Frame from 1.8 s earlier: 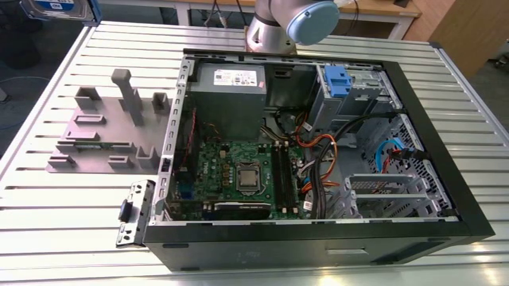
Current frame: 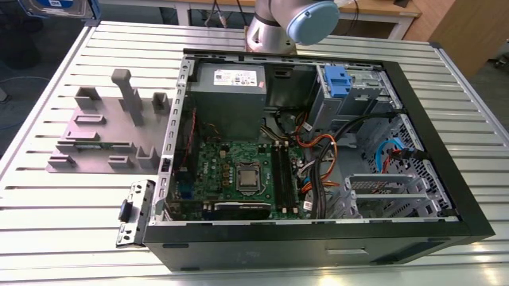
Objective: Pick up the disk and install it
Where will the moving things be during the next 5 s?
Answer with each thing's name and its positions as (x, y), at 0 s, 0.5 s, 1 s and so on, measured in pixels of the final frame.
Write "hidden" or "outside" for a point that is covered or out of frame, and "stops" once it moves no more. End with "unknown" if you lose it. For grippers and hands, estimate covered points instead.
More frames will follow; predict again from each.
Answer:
hard disk in blue caddy: (59, 6) (59, 6) (59, 6) (59, 6) (59, 6) (60, 6) (62, 6) (64, 6) (65, 6) stops

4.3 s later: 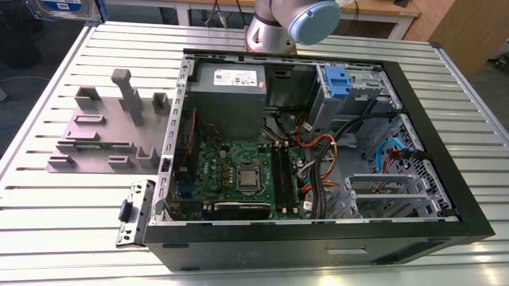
hard disk in blue caddy: (66, 6) (68, 6) (70, 6) (72, 6) (73, 6) (75, 6) (77, 6) (79, 6) (81, 7) stops

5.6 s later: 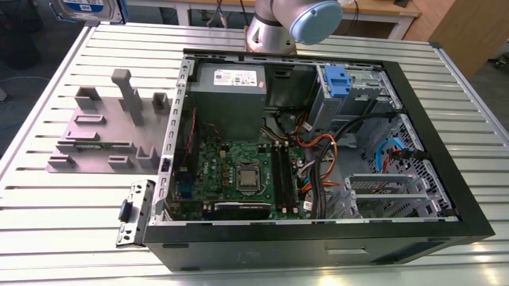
hard disk in blue caddy: (87, 7) (90, 7) (92, 7) (94, 7) (96, 7) (98, 7) (101, 7) (103, 7) (105, 7) stops

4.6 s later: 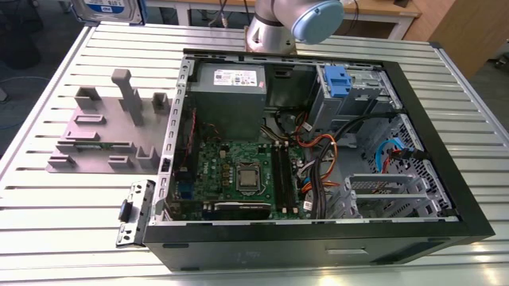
hard disk in blue caddy: (107, 8) (109, 8) (111, 8) (113, 8) (115, 8) (118, 8) (120, 8) (121, 8) (123, 8) stops

